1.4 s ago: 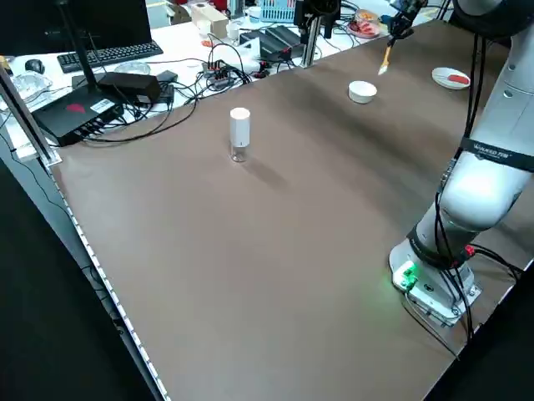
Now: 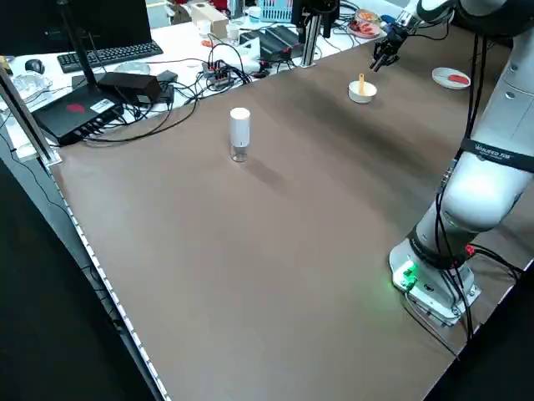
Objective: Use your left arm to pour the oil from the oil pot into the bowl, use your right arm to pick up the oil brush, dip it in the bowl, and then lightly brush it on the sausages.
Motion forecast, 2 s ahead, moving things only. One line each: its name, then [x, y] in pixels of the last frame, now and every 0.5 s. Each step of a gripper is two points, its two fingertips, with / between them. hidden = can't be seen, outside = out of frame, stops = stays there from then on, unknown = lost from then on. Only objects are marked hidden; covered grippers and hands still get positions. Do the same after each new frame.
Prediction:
robot's left gripper: [324, 38]/[302, 43] [329, 36]/[307, 40] [331, 33]/[309, 37] [335, 21]/[313, 26] [337, 18]/[315, 24]
robot's right gripper: [374, 70]/[372, 68] [392, 69]/[377, 61] [418, 34]/[403, 27] [444, 13]/[432, 9] outside

